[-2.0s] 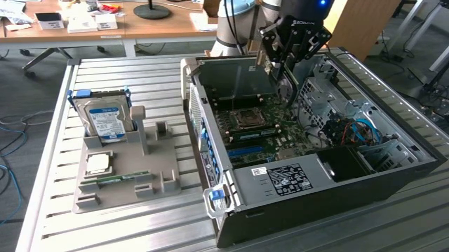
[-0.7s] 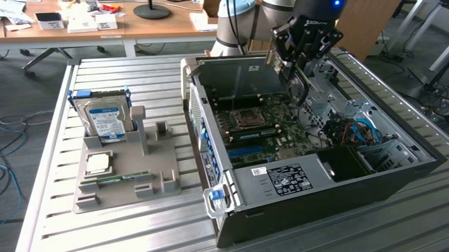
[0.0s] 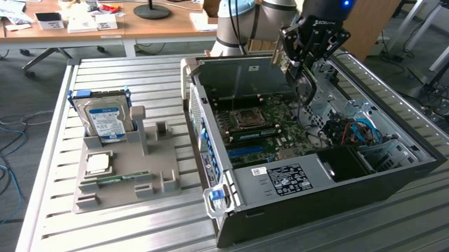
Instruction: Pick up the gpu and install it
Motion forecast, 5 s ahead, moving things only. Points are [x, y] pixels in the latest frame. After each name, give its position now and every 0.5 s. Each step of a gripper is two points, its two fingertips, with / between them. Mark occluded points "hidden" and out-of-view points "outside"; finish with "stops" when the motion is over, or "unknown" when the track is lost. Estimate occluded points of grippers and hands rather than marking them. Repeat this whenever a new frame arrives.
graphics card: [297, 74] [303, 73] [309, 72] [316, 71] [320, 70] [323, 69] stops
gripper: [303, 73]/[295, 74] [309, 73]/[301, 73] [315, 72]/[307, 73] [321, 72]/[314, 72] [326, 71]/[319, 72] [330, 71]/[323, 71] stops

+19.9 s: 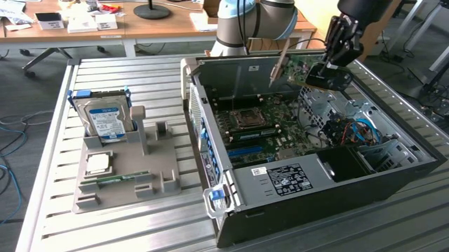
graphics card: [312, 73] [312, 73] [312, 74] [312, 75] [312, 75] [311, 76] [311, 78] [309, 80] [308, 82] [307, 83] [305, 84]
gripper: [323, 70]/[324, 75] [323, 70]/[325, 75] [322, 71]/[325, 75] [322, 71]/[325, 76] [322, 71]/[325, 76] [323, 72]/[326, 77] [322, 73]/[326, 78] [320, 75]/[324, 80] [320, 77]/[324, 82] [317, 78]/[321, 84] [316, 79]/[319, 84]

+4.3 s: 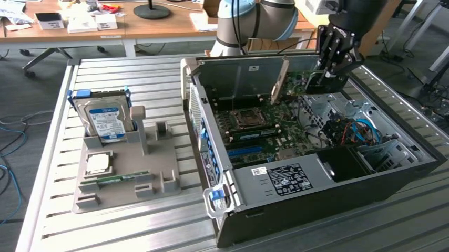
graphics card: [307, 83] [306, 83] [304, 84] [302, 85] [302, 85] [302, 85] [301, 86] stops
gripper: [319, 78]/[322, 83] [316, 79]/[319, 84] [315, 79]/[319, 84] [312, 80]/[316, 85] [312, 80]/[316, 86] stops

